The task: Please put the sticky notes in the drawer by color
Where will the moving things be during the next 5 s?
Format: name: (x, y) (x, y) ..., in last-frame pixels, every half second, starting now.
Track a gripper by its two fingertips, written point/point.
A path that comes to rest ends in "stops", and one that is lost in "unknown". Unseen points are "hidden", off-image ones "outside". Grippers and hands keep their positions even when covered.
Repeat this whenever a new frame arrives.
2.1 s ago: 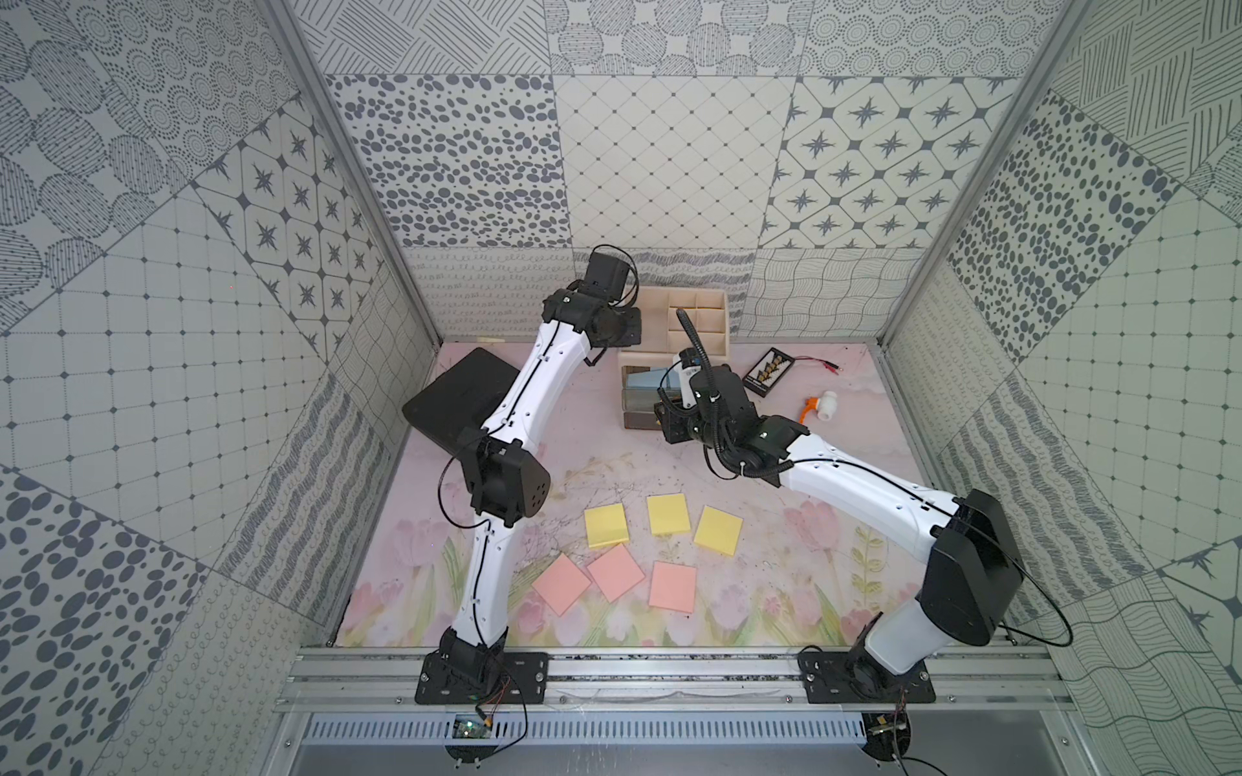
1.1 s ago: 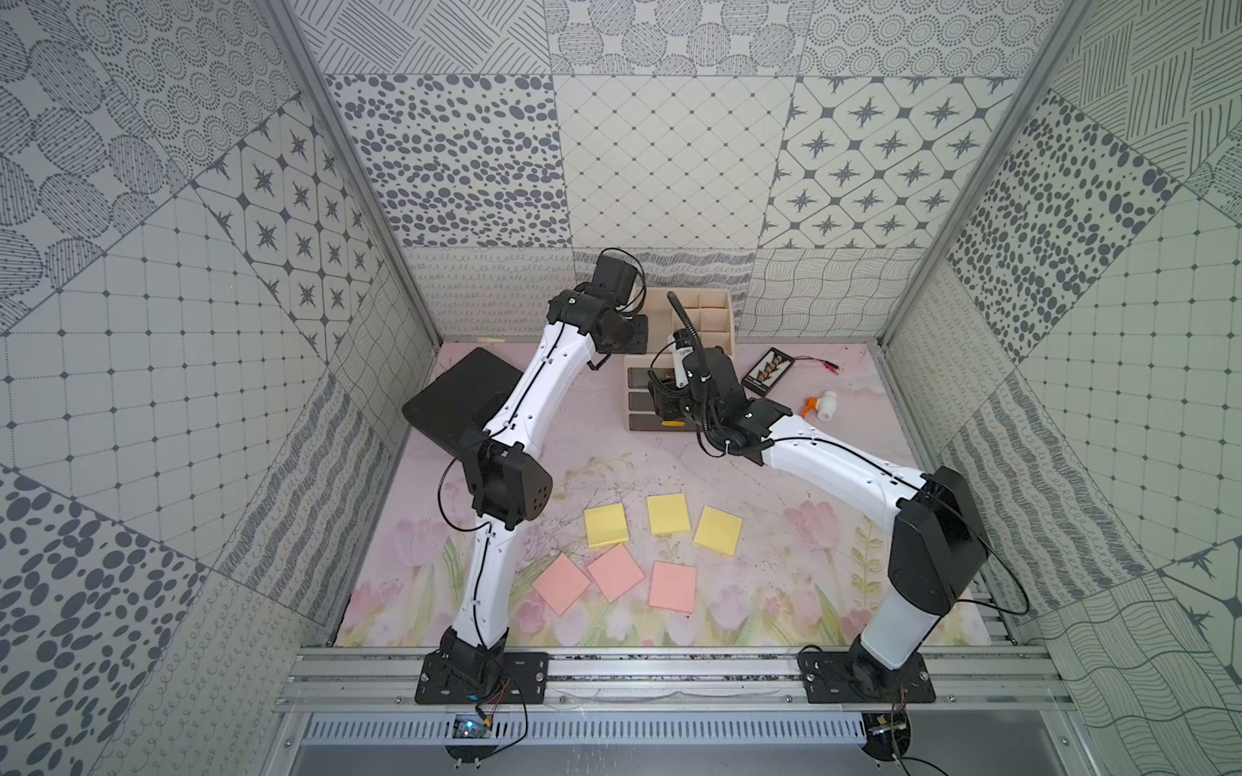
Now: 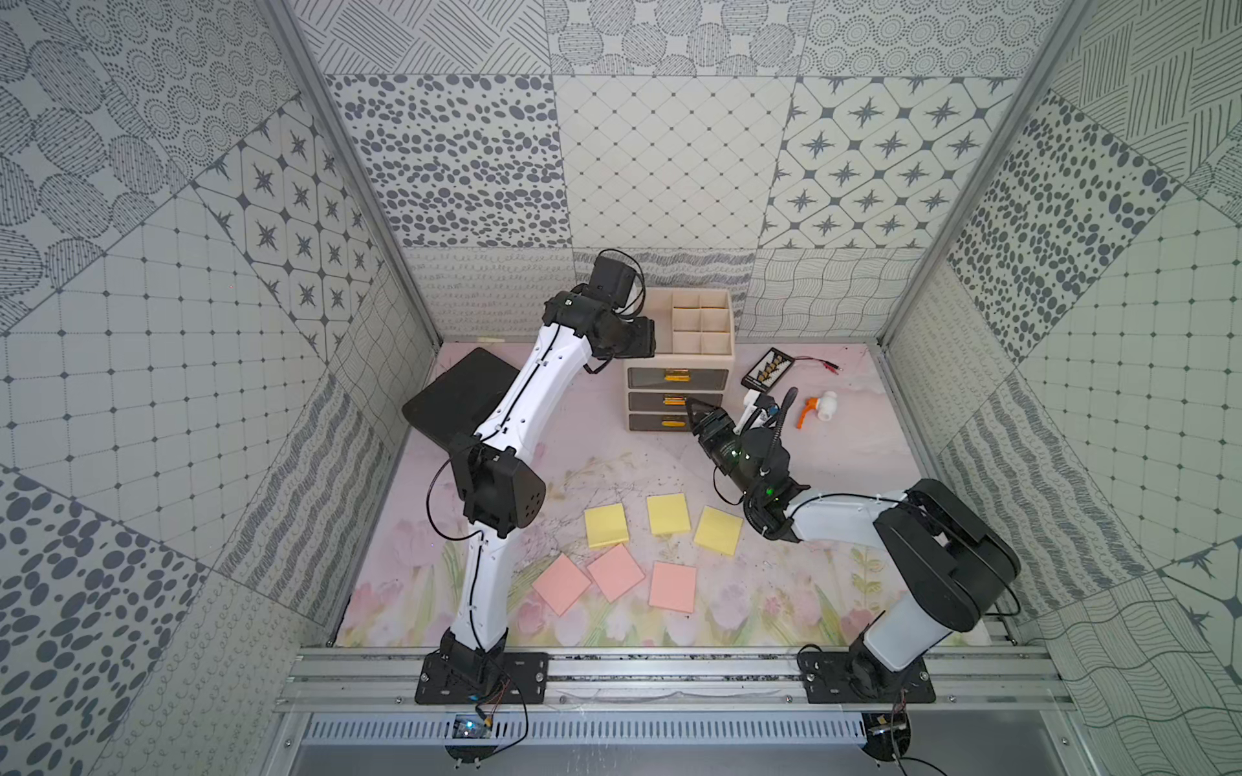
robot's right gripper: (688, 400)/(697, 414) (680, 392)/(684, 404) (677, 394)/(680, 405) (674, 393)/(677, 403) (674, 394)/(676, 404) (674, 394)/(676, 404) (673, 396)/(676, 407) (674, 400)/(677, 411) (673, 394)/(676, 403) stops

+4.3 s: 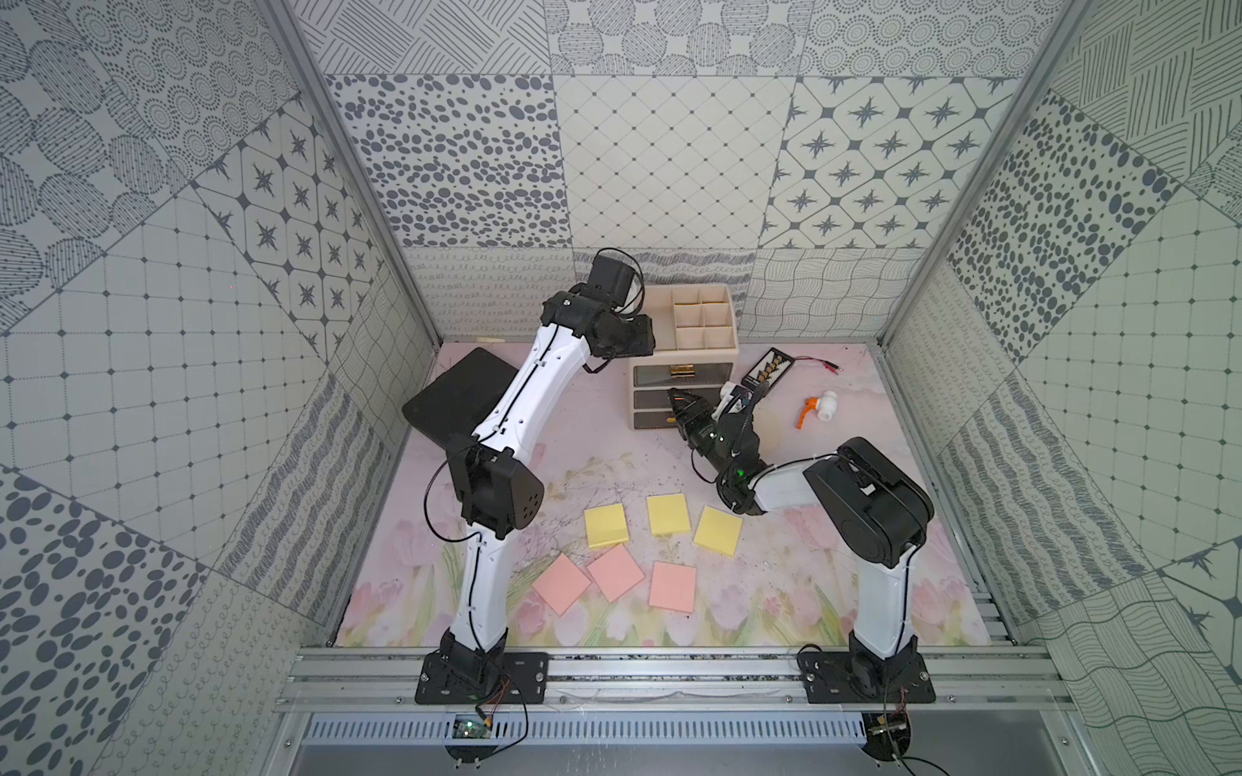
robot's left gripper: (632, 347)/(656, 344) (633, 347)/(657, 345) (636, 345)/(649, 344) (635, 345)/(642, 344) stops
robot's right gripper: (672, 390)/(675, 399) (674, 391)/(676, 397) (673, 393)/(674, 398) (671, 396)/(672, 400) (666, 399)/(668, 404) (664, 403)/(666, 408) (647, 408)/(648, 414) (674, 411)/(675, 420) (683, 408)/(684, 417) (679, 403)/(680, 411) (679, 402)/(680, 406)

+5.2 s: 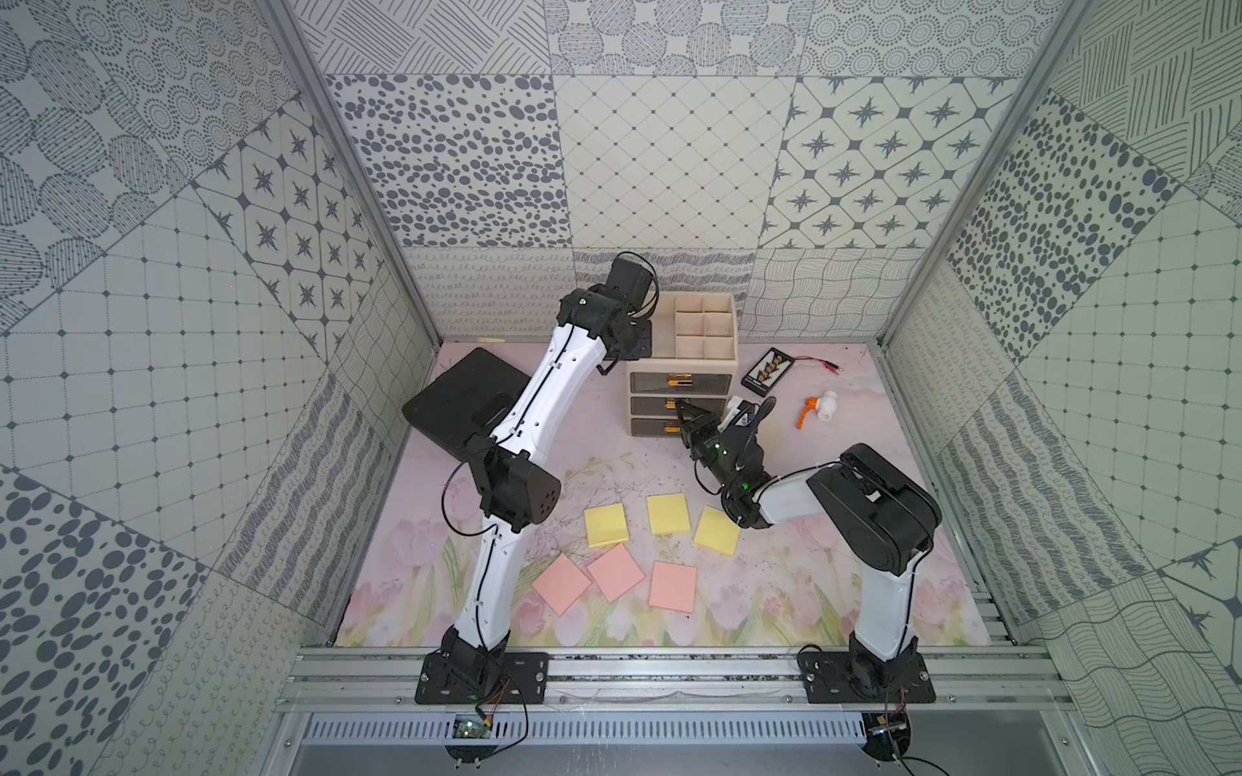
robot's right gripper: (679, 402)/(680, 406) (677, 403)/(677, 407) (677, 407)/(678, 411) (675, 410)/(676, 414) (672, 407)/(672, 411) (672, 407)/(672, 411) (670, 408)/(671, 412) (669, 413)/(670, 417) (666, 417)/(667, 421) (661, 430)/(662, 434) (660, 446)/(661, 449)

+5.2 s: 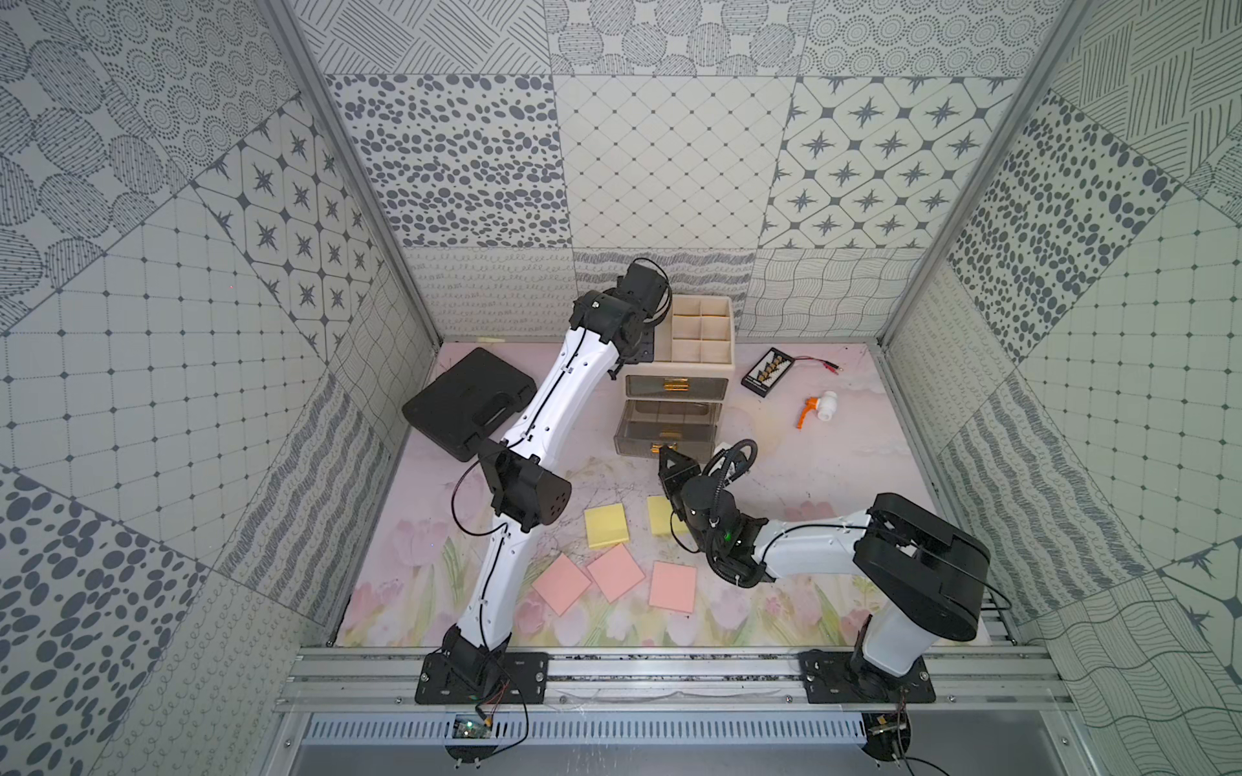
robot's left gripper: (625, 352)/(630, 352) (628, 351)/(633, 351) (633, 348)/(639, 348) (624, 347)/(660, 344) (614, 331)/(660, 322) (567, 360)/(615, 347) (544, 424)/(591, 410) (541, 444)/(587, 431) stops
robot's right gripper: (659, 450)/(660, 454) (660, 453)/(662, 457) (648, 449)/(651, 460) (705, 442)/(715, 457) (730, 487)/(773, 508) (719, 550)/(772, 564) (695, 549)/(746, 558) (696, 534)/(744, 546) (694, 530)/(741, 542) (696, 530)/(743, 542) (708, 537)/(746, 547)

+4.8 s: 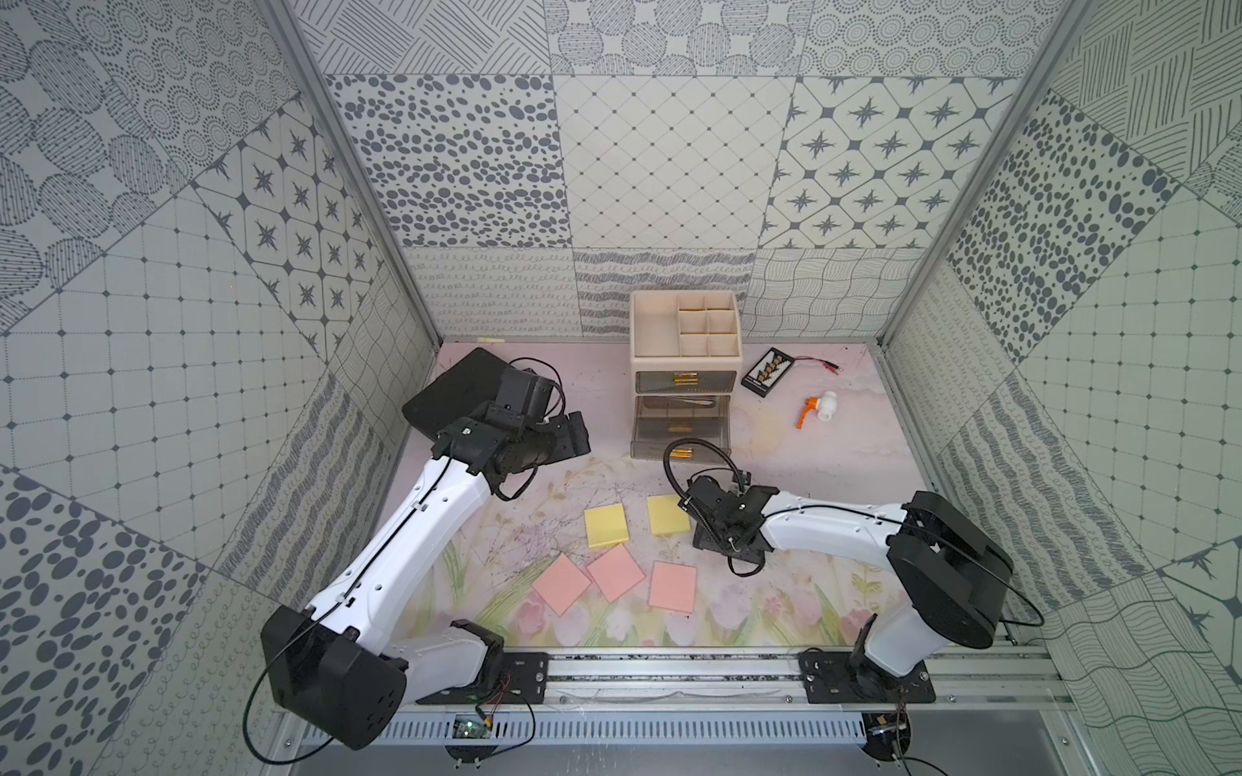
robot's right gripper: (707, 535)/(744, 545) (714, 533)/(753, 543) (704, 462)/(746, 469) (683, 425)/(721, 429) (681, 415)/(716, 419) (682, 425)/(718, 429) (679, 419)/(721, 422) (695, 393)/(743, 398) (671, 512)/(723, 507) (647, 522)/(694, 515) (645, 518)/(691, 510)

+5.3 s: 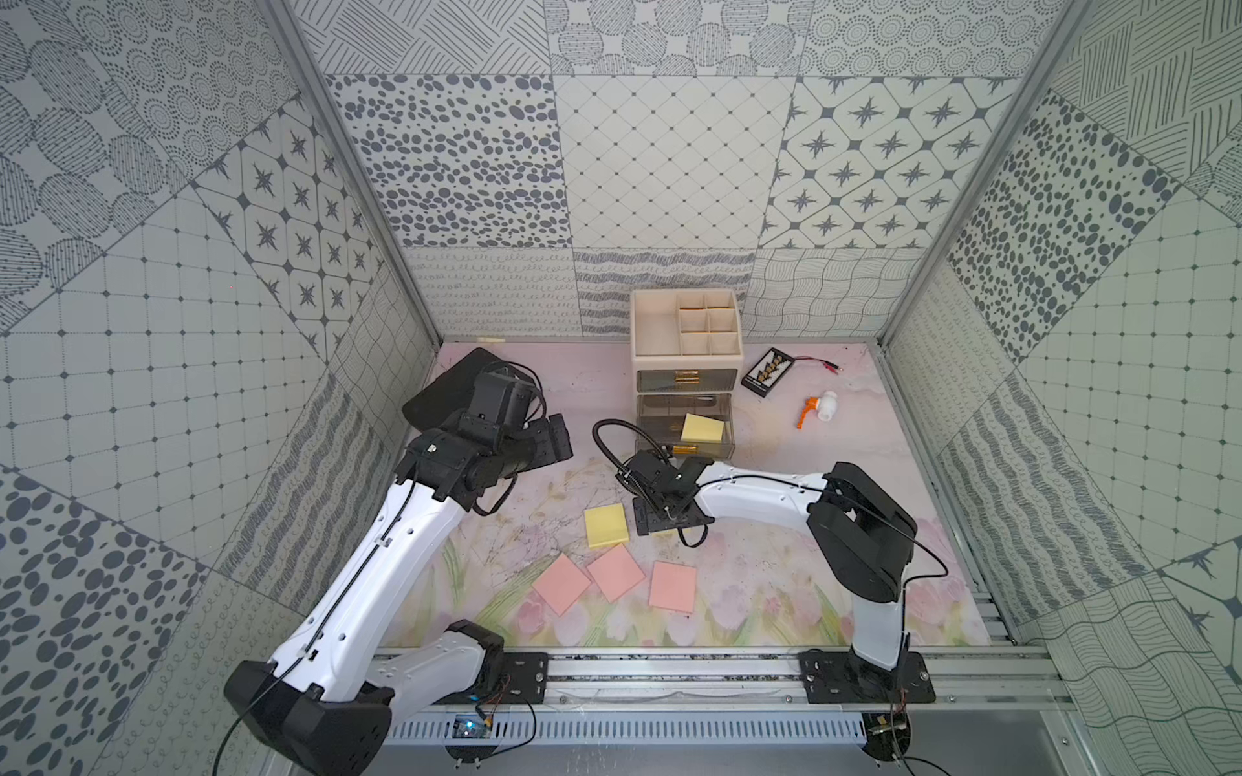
yellow sticky note pad: (668, 514) (666, 516) hidden hidden hidden hidden hidden hidden hidden (699, 423) hidden
robot's right gripper: (648, 518)/(694, 511) (645, 516)/(691, 511) (646, 523)/(682, 518) (638, 507)/(677, 501) (655, 425)/(696, 420) (673, 416)/(711, 412) (680, 416)/(717, 413) (685, 423)/(721, 421) (682, 420)/(726, 418) (676, 407)/(717, 403) (640, 488)/(689, 473)

